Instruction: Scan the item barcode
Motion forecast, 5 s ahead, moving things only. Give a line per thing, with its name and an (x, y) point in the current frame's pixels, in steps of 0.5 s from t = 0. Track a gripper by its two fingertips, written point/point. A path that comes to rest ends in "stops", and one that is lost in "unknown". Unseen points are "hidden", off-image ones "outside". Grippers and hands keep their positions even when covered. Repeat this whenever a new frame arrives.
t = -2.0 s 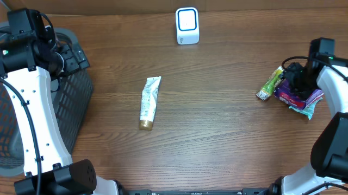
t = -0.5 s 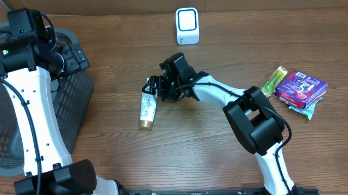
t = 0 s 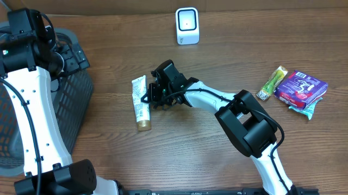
white tube with gold cap: (141, 103) (164, 98) (178, 98) (186, 97) (184, 97) (181, 94) (181, 96) (182, 110) (174, 116) (172, 115) (167, 116)
robot's right gripper: (145, 100)/(145, 100) (166, 95)/(166, 95) (188, 94)/(190, 95) (205, 99)/(215, 102) (168, 112)/(177, 113) (172, 79)/(185, 76) (180, 81)/(194, 75) (194, 113)/(209, 109) (164, 117)/(179, 110) (171, 111)/(192, 111) (163, 124)/(169, 126)

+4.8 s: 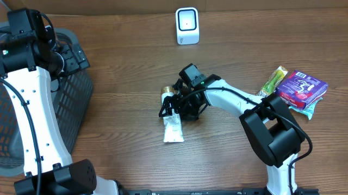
white tube with gold cap: (172, 115) (160, 118) (178, 79) (185, 60) (195, 27) (210, 10) (208, 11) (202, 16) (193, 31) (244, 55) (290, 77)
robot's right gripper: (161, 117)/(178, 120) (165, 123)/(165, 123) (181, 89)/(181, 89) (188, 72)/(188, 72) (204, 37)/(204, 37) (215, 15)/(215, 15) (215, 16)/(215, 16) (209, 24)/(209, 24) (198, 43)/(198, 43) (222, 58)/(222, 58) (290, 79)/(292, 82)

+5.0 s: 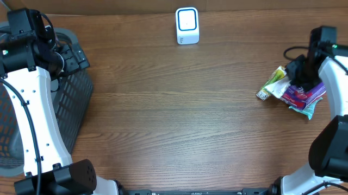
robot's left gripper: (55, 76)/(84, 62) (55, 76)/(84, 62) (55, 76)/(84, 62) (55, 76)/(84, 62) (55, 76)/(84, 62) (55, 76)/(84, 62) (55, 76)/(84, 62) (55, 76)/(84, 62) (73, 68)/(107, 59) (67, 81)/(107, 75) (68, 76)/(109, 78)
robot's right gripper: (290, 79)/(292, 82) (276, 64)/(298, 84) (296, 85)/(325, 102) (308, 87)/(346, 96) (263, 102)/(295, 97) (253, 112)/(283, 107) stops

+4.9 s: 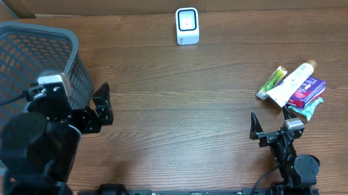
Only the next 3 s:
robot's left gripper: (64, 86)/(105, 83) (85, 91)/(123, 96) (95, 109)/(126, 112) (98, 112)/(128, 116) stops

